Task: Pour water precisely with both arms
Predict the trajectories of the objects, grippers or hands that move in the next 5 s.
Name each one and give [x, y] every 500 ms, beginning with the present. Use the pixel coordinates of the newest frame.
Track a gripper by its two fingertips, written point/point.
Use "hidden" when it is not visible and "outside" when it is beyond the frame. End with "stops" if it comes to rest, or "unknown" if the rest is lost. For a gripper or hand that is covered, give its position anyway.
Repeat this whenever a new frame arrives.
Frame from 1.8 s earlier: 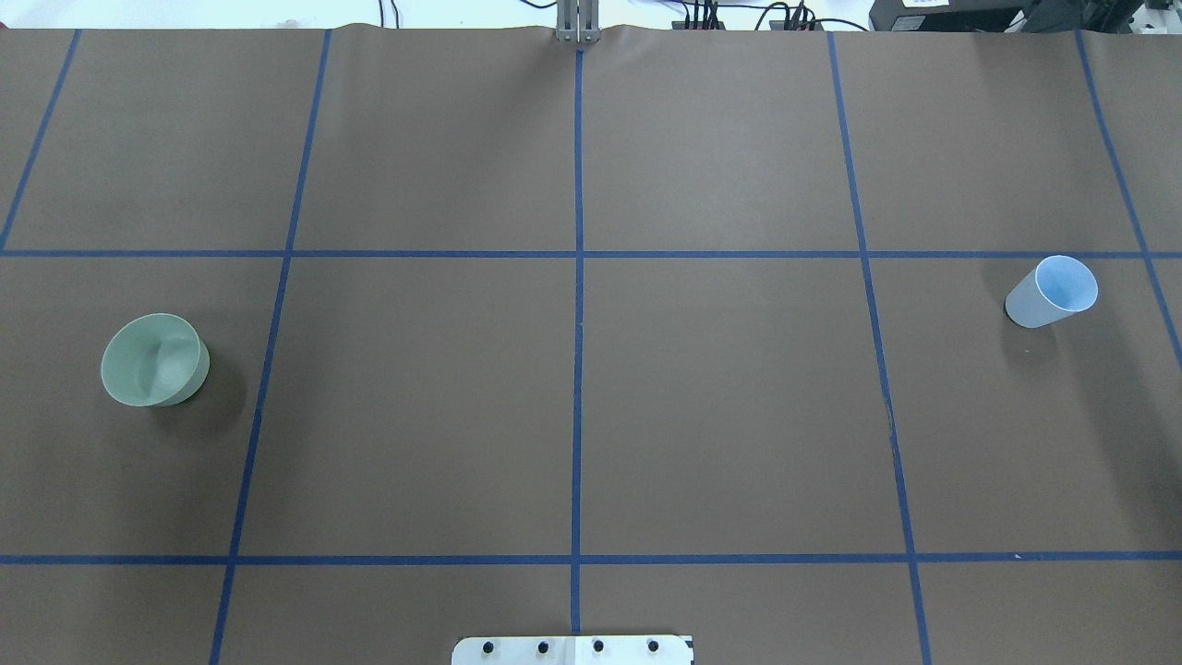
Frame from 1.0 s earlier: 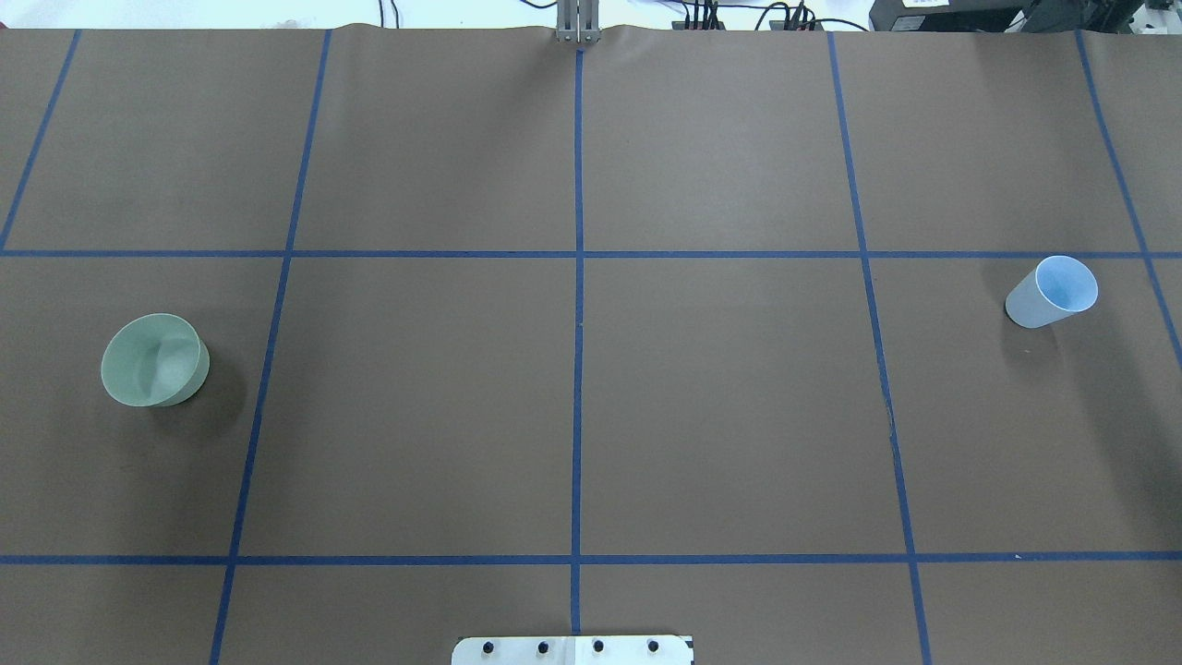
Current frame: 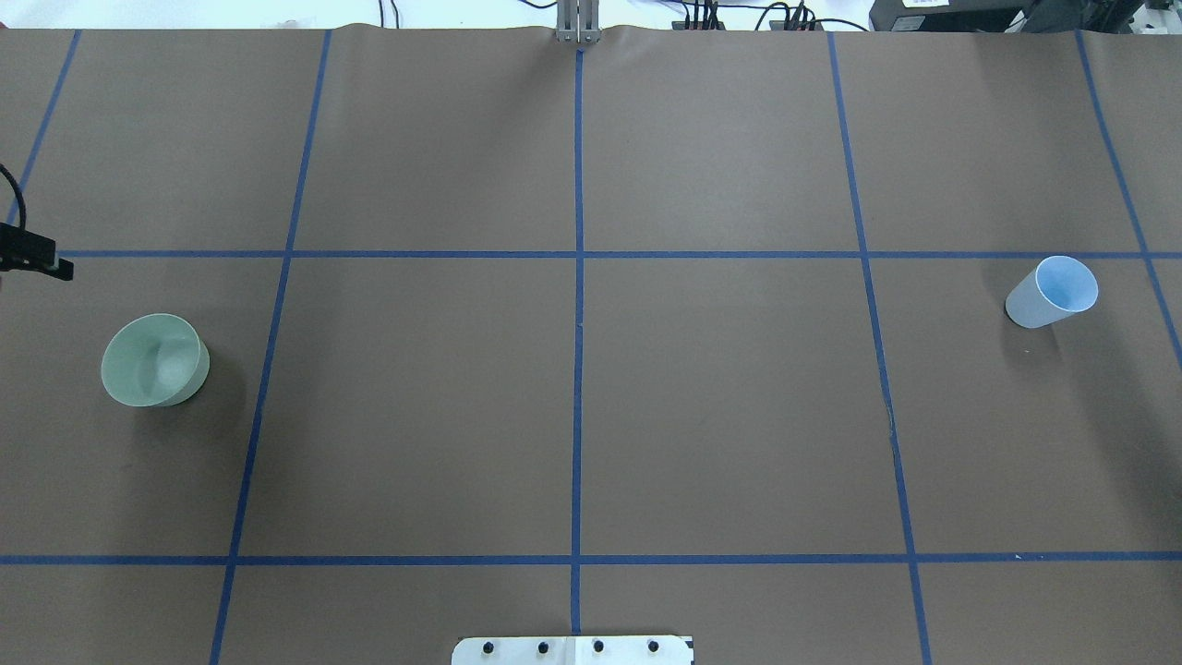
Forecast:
pale green bowl: [155, 360] [155, 360] [155, 360] [155, 360] [164, 349] [253, 296] [435, 241] [559, 261] [588, 278] stops
robot's left gripper: outside/[65, 272] [59, 358]/[123, 350] [79, 379]/[142, 373] [99, 384]/[138, 380] [126, 379]/[128, 379] [184, 309]/[186, 309] [399, 263]/[401, 262] [519, 284]/[521, 283] [548, 297]/[550, 296] [526, 280]/[554, 268] [474, 231]/[539, 197]

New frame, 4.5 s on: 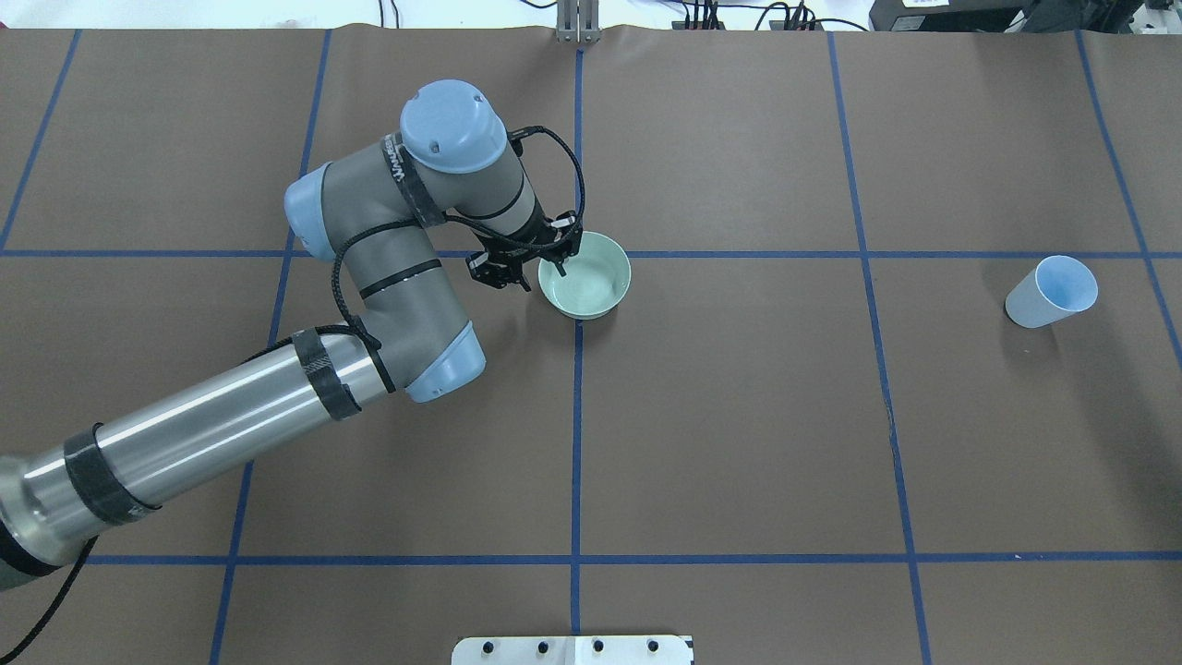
robot's left gripper: [529, 281]/[554, 270] [475, 232]/[540, 199] [470, 221]/[537, 185] [459, 222]/[525, 186] [435, 224]/[503, 193] [419, 226]/[487, 198] [415, 230]/[484, 202] stops
robot's right gripper: outside outside outside [1171, 295]/outside [1095, 329]/outside [1047, 335]/[1128, 344] [1032, 329]/[1108, 336] [1010, 323]/[1083, 329] [995, 320]/[1067, 323] [1000, 307]/[1073, 309] [1005, 301]/[1079, 303]

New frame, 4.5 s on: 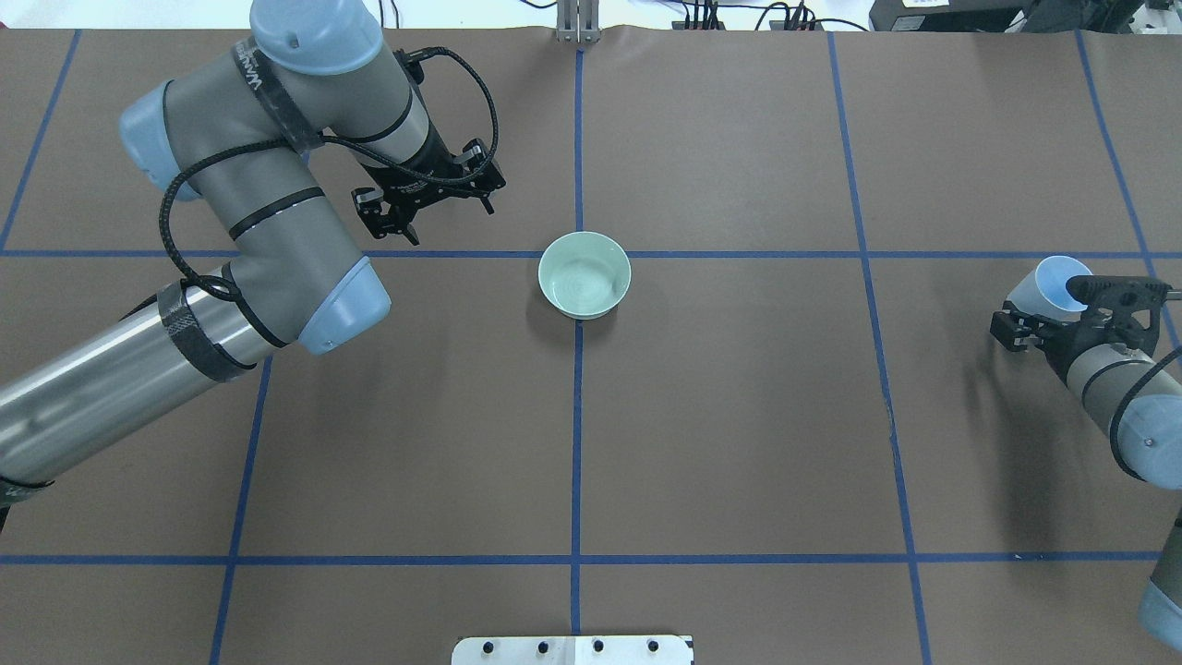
light blue cup: [1051, 292] [1052, 285] [1053, 279] [1054, 272] [1040, 216] [933, 122] [793, 155] [707, 203] [671, 251] [646, 283] hidden
robot's left gripper: [417, 236]/[485, 209] [417, 238]/[485, 211] [416, 237]/[483, 211] [417, 237]/[484, 210] [412, 234]/[481, 207] [319, 216]/[390, 202] [257, 187]/[330, 177] [228, 173]/[302, 165] [192, 161]/[267, 155] [179, 161]/[254, 156] [175, 164]/[250, 160]
robot's right gripper: [999, 308]/[1073, 310] [1006, 301]/[1080, 303] [999, 291]/[1071, 293] [1014, 277]/[1069, 279] [1000, 225]/[1053, 222] [888, 141]/[937, 129] [752, 183]/[792, 154] [681, 234]/[717, 197] [637, 281]/[670, 240] [627, 313]/[653, 267] [622, 304]/[643, 255]

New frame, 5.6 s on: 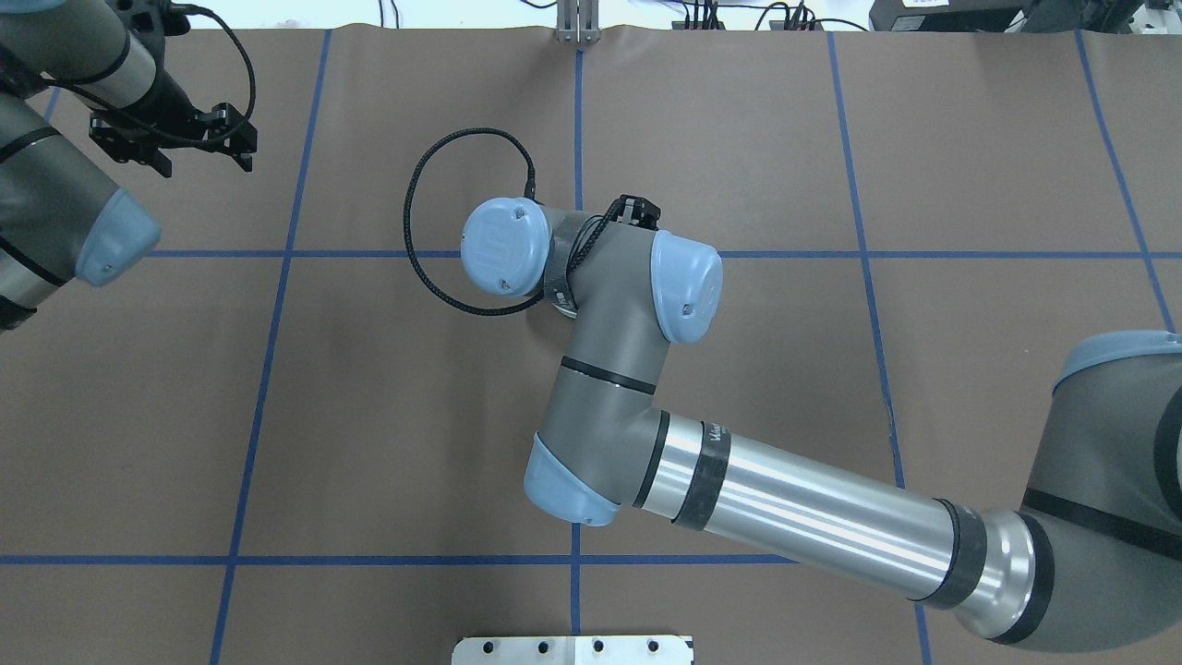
light blue cup: hidden [643, 272] [635, 265] [630, 260] hidden hidden [952, 232] [1035, 258] [1094, 278] [1102, 295] [1097, 308]
robot's right gripper: [642, 296]/[653, 244] [649, 298]/[652, 245] [648, 288]/[646, 235] [624, 287]/[630, 234] [655, 268]/[686, 218] [746, 238]/[796, 202] [906, 253]/[960, 230] [1026, 276]/[1078, 259] [1050, 287]/[1100, 271] [1054, 302]/[1105, 286] [1048, 316]/[1097, 299]

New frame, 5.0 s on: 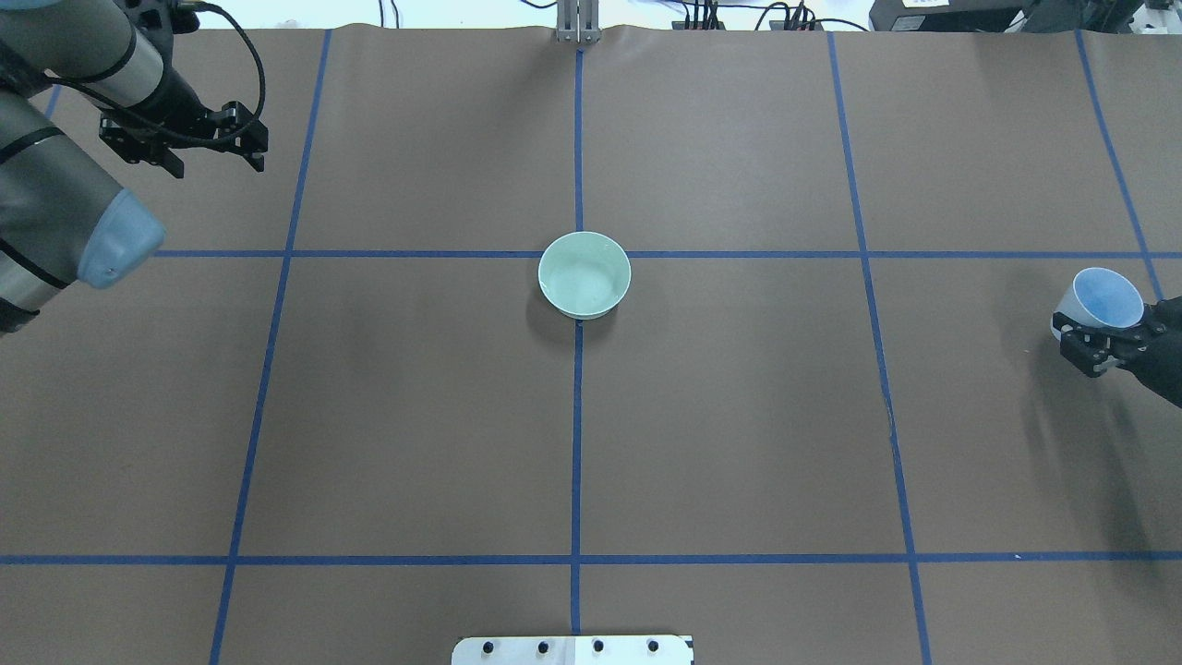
robot's left gripper: [183, 170]/[258, 165] [185, 168]/[259, 163] [185, 168]/[260, 163] [185, 168]/[259, 164] [184, 169]/[258, 164] [184, 169]/[259, 164] [207, 158]/[281, 154] [326, 191]/[398, 182] [438, 259]/[507, 250] [502, 280]/[567, 271] [518, 281]/[568, 273]
robot's right gripper: [1048, 316]/[1097, 300] [1050, 322]/[1098, 305] [1050, 330]/[1108, 309] [1046, 341]/[1107, 317] [1057, 344]/[1115, 319] [1087, 322]/[1145, 298] [1110, 255]/[1168, 232] [1121, 194]/outside [1151, 171]/outside [1176, 202]/outside [1180, 210]/outside

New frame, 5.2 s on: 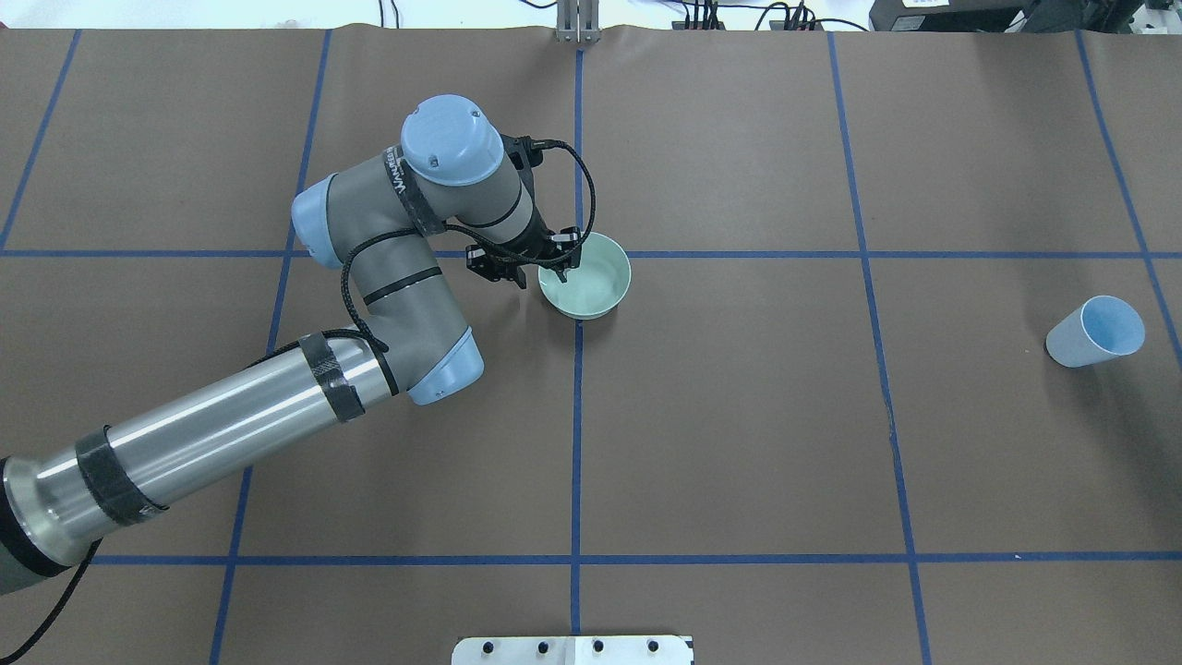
pale green bowl: [584, 275] [582, 267] [521, 212] [325, 213] [150, 299] [64, 347] [17, 354] stops
robot's left gripper: [522, 280]/[561, 274] [541, 276]/[543, 275] [502, 229]/[504, 228] [284, 220]/[286, 220] [113, 303]/[115, 303] [27, 346]/[28, 346] outside outside outside outside outside
robot's right gripper: [1180, 210]/outside [1180, 214]/outside outside outside outside outside outside outside outside outside outside

